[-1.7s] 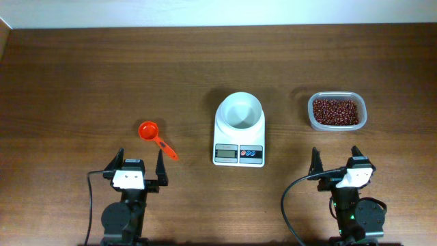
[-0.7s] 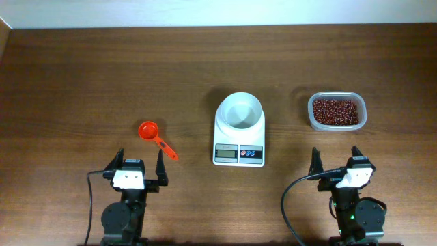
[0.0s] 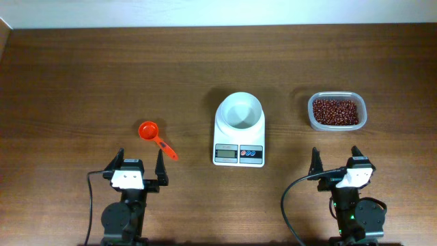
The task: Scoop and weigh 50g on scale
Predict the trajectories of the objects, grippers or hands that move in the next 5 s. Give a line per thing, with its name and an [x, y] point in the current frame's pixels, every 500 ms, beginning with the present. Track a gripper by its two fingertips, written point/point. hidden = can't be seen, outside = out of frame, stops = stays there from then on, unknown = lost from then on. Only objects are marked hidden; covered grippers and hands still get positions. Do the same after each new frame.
orange measuring scoop: [156, 139] [156, 139] [156, 139] [156, 138] [155, 137] [159, 136] [169, 144] [177, 149] [178, 156] [177, 159] [184, 161]
robot's left gripper: [123, 149]/[160, 151] [123, 155]/[159, 155] [146, 132]/[180, 136] [129, 143]/[148, 130] [127, 135]/[138, 125] [134, 131]/[134, 131] [150, 146]/[150, 146] [159, 151]/[159, 151] [159, 157]/[159, 157] [160, 167]/[160, 167] [165, 165]/[165, 165]
robot's right gripper: [316, 148]/[352, 147] [316, 148]/[352, 147] [316, 148]/[352, 147] [316, 148]/[352, 147] [316, 148]/[352, 147] [316, 148]/[352, 147] [316, 148]/[352, 147] [316, 148]/[352, 147] [316, 148]/[352, 147] [316, 148]/[352, 147] [282, 172]/[289, 164]

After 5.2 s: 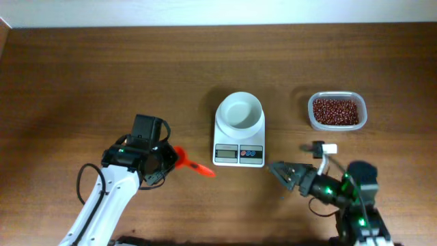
orange measuring scoop: [188, 162] [199, 165] [218, 166] [224, 168] [224, 168] [224, 169] [233, 172] [270, 165] [307, 159] [326, 154] [330, 152]
robot's left gripper: [170, 163]/[170, 163] [177, 171]/[177, 171] [197, 168]/[197, 168] [202, 168]/[202, 168] [202, 168]/[202, 168] [201, 169]/[201, 169] [194, 176]/[208, 163] [190, 181]/[212, 160] [206, 165]/[206, 165] [237, 156]/[237, 156] [239, 152]/[239, 152]
robot's right gripper: [271, 166]/[281, 165] [227, 176]/[241, 172] [225, 167]/[235, 168] [224, 170]/[228, 171] [225, 169]/[227, 169] [225, 168]/[226, 169] [231, 178]/[231, 178] [287, 181]/[287, 181] [318, 172]/[319, 172] [331, 167]/[331, 167] [333, 166]/[333, 166]

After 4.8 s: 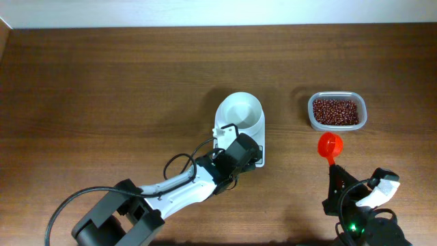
orange measuring scoop: [330, 152] [330, 152] [330, 151] [334, 150] [320, 144] [305, 139] [316, 144] [316, 144] [315, 143] [315, 140] [310, 138]
robot's left gripper: [239, 154]/[239, 154] [239, 152]/[239, 152] [239, 152]/[239, 152] [238, 159]/[238, 159] [200, 146]/[201, 146] [231, 153]/[231, 153] [240, 154]/[240, 154] [240, 152]/[240, 152] [239, 151]/[239, 151] [239, 151]/[239, 151] [232, 156]/[236, 156]
robot's right gripper: [333, 166]/[333, 166] [333, 166]/[333, 166] [333, 166]/[333, 166] [335, 165]/[335, 165] [334, 152]/[335, 152] [307, 157]/[307, 157] [317, 154]/[317, 154] [316, 154]/[316, 154] [315, 153]/[316, 153] [314, 149]/[315, 149] [314, 145]/[314, 145]

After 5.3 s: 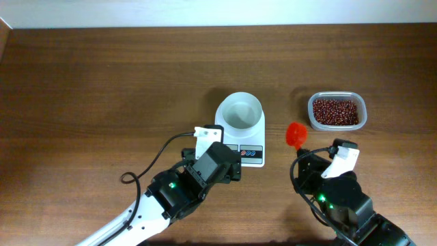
orange measuring scoop: [298, 141] [292, 144] [291, 146] [290, 147] [296, 142] [302, 138] [308, 134] [320, 121] [325, 120] [325, 130] [334, 131]
robot's left gripper: [201, 152]/[236, 155] [173, 138]/[209, 148] [173, 138]/[208, 149] [173, 138]/[208, 149] [173, 138]/[208, 149] [173, 138]/[208, 149] [173, 138]/[208, 149] [191, 143]/[220, 166] [252, 171]/[252, 171] [256, 170]/[256, 170] [243, 162]/[243, 162]
robot's right gripper: [300, 151]/[300, 151] [292, 156]/[293, 156] [293, 156]/[293, 156] [293, 155]/[293, 156] [301, 151]/[302, 151] [307, 144]/[308, 144] [308, 147]/[308, 147] [321, 135]/[321, 135] [325, 135]/[325, 135] [325, 141]/[325, 141] [336, 142]/[336, 142]

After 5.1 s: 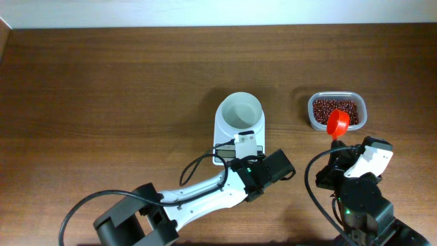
orange measuring scoop: [337, 130] [335, 130] [334, 130] [331, 131] [332, 123] [316, 136] [320, 152] [330, 163] [328, 161] [324, 145] [342, 106]
robot's left gripper: [243, 160]/[243, 160] [240, 154]/[240, 154] [240, 152]/[240, 152] [240, 151]/[240, 151] [222, 160]/[224, 160] [178, 146]/[208, 167] [188, 143]/[211, 171] [184, 142]/[205, 173] [176, 139]/[198, 168] stops
robot's right gripper: [336, 142]/[336, 142] [335, 142]/[335, 142] [333, 143]/[333, 143] [333, 144]/[333, 144] [329, 135]/[329, 135] [312, 138]/[313, 138] [335, 174]/[335, 174] [334, 175]/[334, 175] [334, 176]/[334, 176] [314, 161]/[314, 161] [343, 109]/[344, 109]

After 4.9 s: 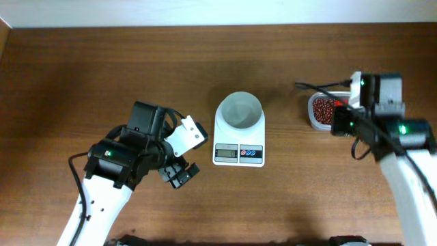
orange measuring scoop: [342, 106] hidden [343, 111] [328, 106] [313, 101] [282, 99] [259, 101] [258, 101] [255, 103] [251, 107] [252, 107]
robot's right gripper: [342, 115]/[342, 115] [347, 111]/[347, 111] [343, 112]/[343, 112] [356, 111]/[356, 111] [358, 103]/[358, 103] [291, 100]/[291, 100] [267, 102]/[267, 102] [267, 100]/[267, 100] [265, 100]/[265, 100] [257, 107]/[257, 107] [259, 105]/[259, 105]

